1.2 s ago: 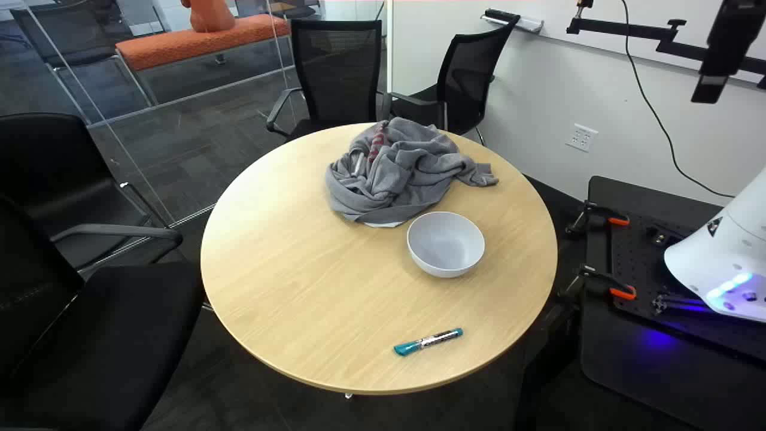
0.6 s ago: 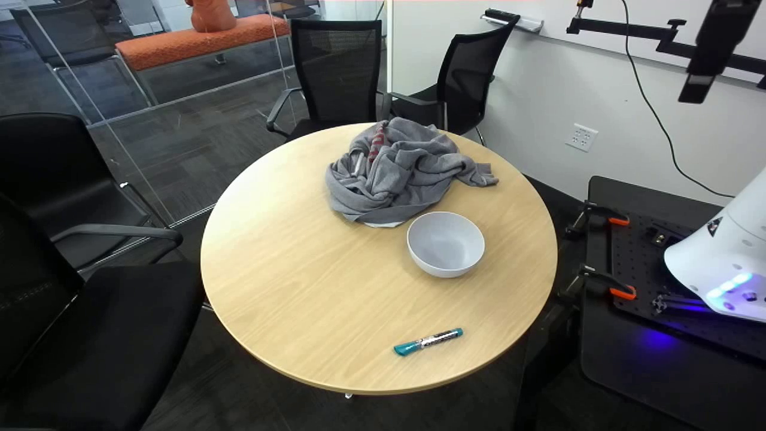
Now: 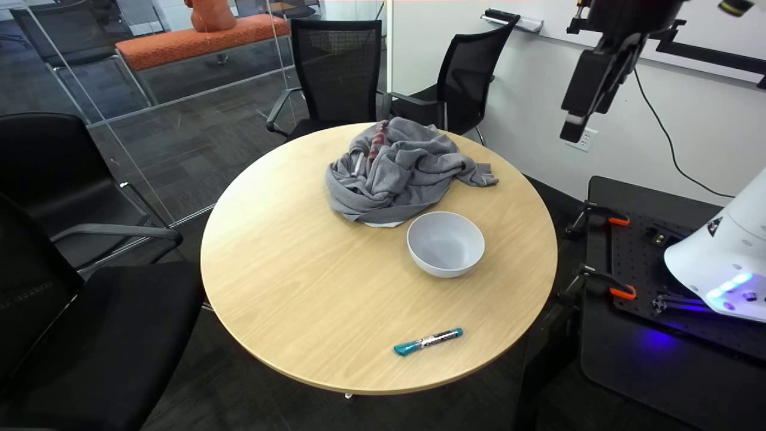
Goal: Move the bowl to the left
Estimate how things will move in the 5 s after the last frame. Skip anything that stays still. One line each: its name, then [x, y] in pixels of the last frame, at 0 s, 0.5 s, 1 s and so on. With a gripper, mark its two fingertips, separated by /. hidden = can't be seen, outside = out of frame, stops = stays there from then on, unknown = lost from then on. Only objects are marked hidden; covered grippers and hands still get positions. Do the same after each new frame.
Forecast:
gripper: [595, 111]/[570, 137] [527, 154]/[495, 176] [498, 184]/[461, 210] [479, 211]/[442, 238] [463, 218]/[427, 242] [463, 220]/[428, 245] [454, 230]/[422, 254] [432, 236]/[400, 258] [432, 238]/[400, 259] [435, 242]/[404, 262] [427, 254]/[412, 263]

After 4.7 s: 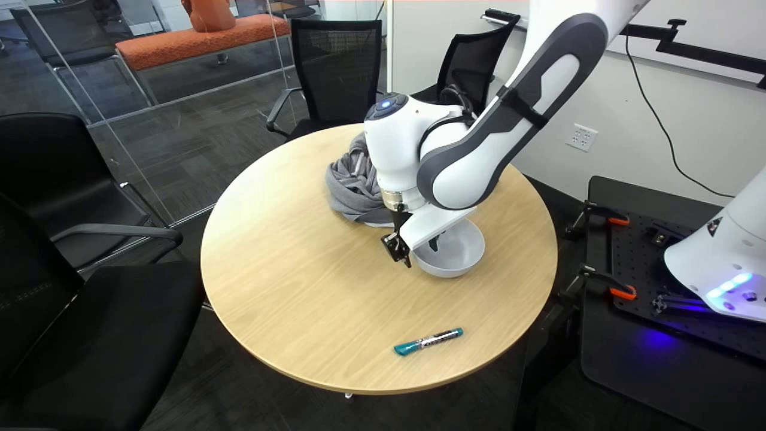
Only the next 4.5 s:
white bowl: [445, 244] [447, 243] [432, 245] [415, 248] [398, 250] [385, 252] stops
gripper: [433, 248]/[408, 264] [421, 258]/[415, 262] [402, 262]/[400, 263] [380, 267]/[378, 268] [363, 270]/[361, 272] [359, 270]/[352, 275] [359, 256]/[333, 277] [370, 222]/[336, 247] [412, 194]/[377, 222] [445, 190]/[411, 218]

